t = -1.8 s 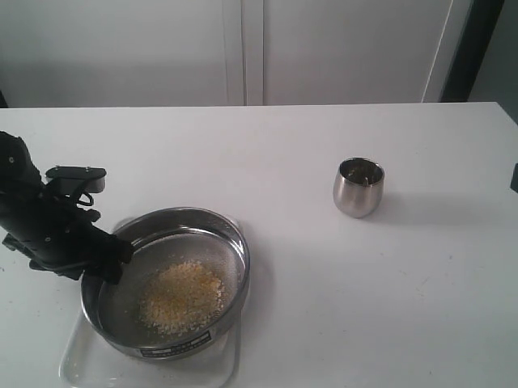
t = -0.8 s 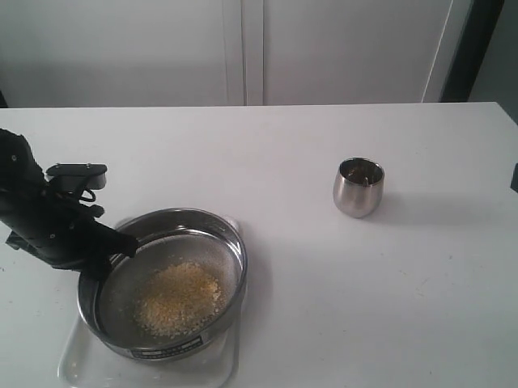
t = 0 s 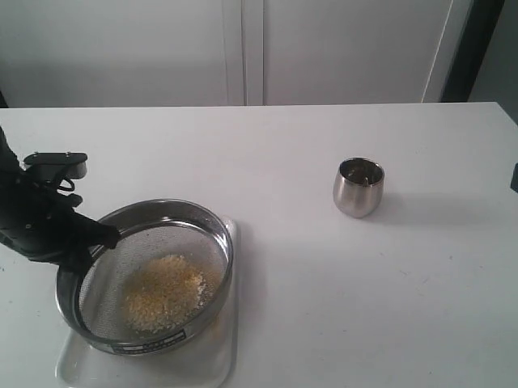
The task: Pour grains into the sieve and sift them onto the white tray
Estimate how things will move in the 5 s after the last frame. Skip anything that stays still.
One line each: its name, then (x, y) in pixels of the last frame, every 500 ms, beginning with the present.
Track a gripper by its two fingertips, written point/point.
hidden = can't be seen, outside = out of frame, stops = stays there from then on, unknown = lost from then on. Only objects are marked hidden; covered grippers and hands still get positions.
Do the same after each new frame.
round metal sieve: (146, 277) (134, 274) (136, 264) (139, 261) (141, 257) (144, 254) (139, 253) (134, 254) (130, 258) (137, 248) (135, 253)
robot's left gripper: (84, 262)/(92, 261) (74, 256)/(82, 256) (77, 244)/(85, 243) (75, 253)/(83, 254) (88, 227)/(95, 227) (89, 234)/(96, 234) (79, 234)/(87, 234) (80, 225)/(87, 226) (82, 229)/(89, 230) (90, 230)/(97, 231) (88, 233)/(95, 234)

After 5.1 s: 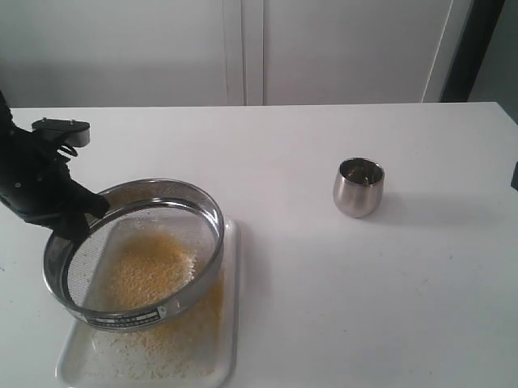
round metal sieve: (134, 255) (139, 265) (141, 260) (147, 245) (149, 258) (146, 257) (137, 254) (135, 256) (140, 243) (140, 258) (139, 246)
robot's left gripper: (82, 233)/(90, 233) (90, 222)/(97, 223) (88, 222)/(96, 222) (90, 236)/(97, 237) (98, 236)/(105, 237) (83, 223)/(90, 224) (85, 219)/(92, 220) (85, 217)/(92, 218) (98, 219)/(105, 220) (90, 218)/(97, 219) (77, 229)/(84, 230)

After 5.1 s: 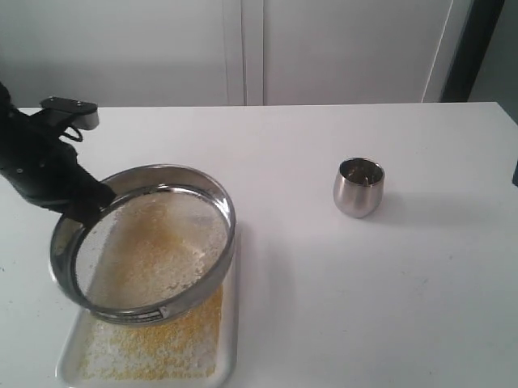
round metal sieve: (142, 245) (132, 248) (126, 247) (122, 245) (117, 253) (129, 260) (145, 262) (148, 258) (143, 231) (139, 220) (135, 215)
robot's left gripper: (93, 215)/(100, 216) (96, 219)/(103, 220) (99, 218)/(106, 219) (78, 224)/(85, 226) (78, 217)/(85, 218) (85, 223)/(92, 223) (69, 226)/(77, 228) (87, 221)/(94, 223) (89, 213)/(96, 214) (86, 207)/(93, 207) (74, 218)/(81, 220)

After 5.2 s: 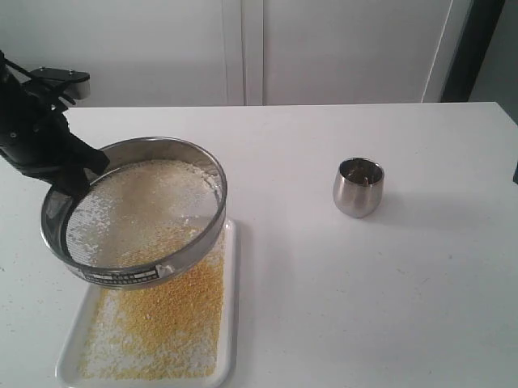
round metal sieve: (134, 213) (125, 232) (122, 230) (117, 246) (129, 246) (125, 265) (123, 222) (121, 211) (125, 235) (129, 246) (131, 248)
robot's left gripper: (80, 189)/(87, 189) (73, 202)/(80, 203) (76, 221)/(84, 221) (63, 210)/(70, 210) (72, 219)/(79, 220) (66, 236)/(74, 237) (65, 201)/(73, 202) (70, 195)/(77, 195) (65, 219)/(73, 220) (64, 219)/(71, 221) (52, 219)/(60, 220)

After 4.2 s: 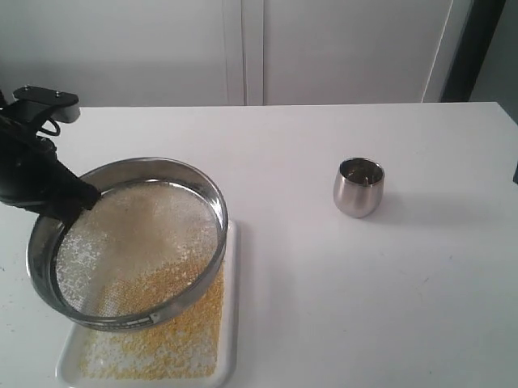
round metal sieve: (127, 244) (130, 247) (132, 249) (151, 253) (232, 260) (304, 277) (329, 285) (343, 289) (355, 292) (360, 289) (363, 292)
robot's left gripper: (70, 211)/(78, 212) (82, 207)/(89, 208) (87, 226)/(95, 227) (85, 219)/(92, 220) (176, 209)/(183, 211) (247, 214)/(254, 217) (290, 220)/(296, 223) (302, 230)/(308, 233) (305, 236)/(311, 239) (303, 228)/(326, 240) (290, 218)/(332, 240)

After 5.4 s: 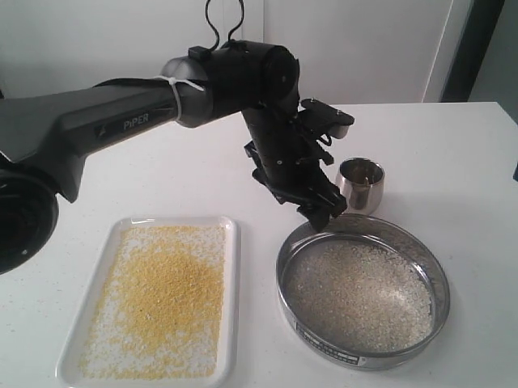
robot's left gripper: (289, 198)/(333, 220) (281, 197)/(294, 204) (272, 168)/(275, 170) (227, 163)/(230, 165) (169, 196)/(172, 198) (83, 225)/(86, 227) outside (7, 161)/(11, 163) outside outside outside

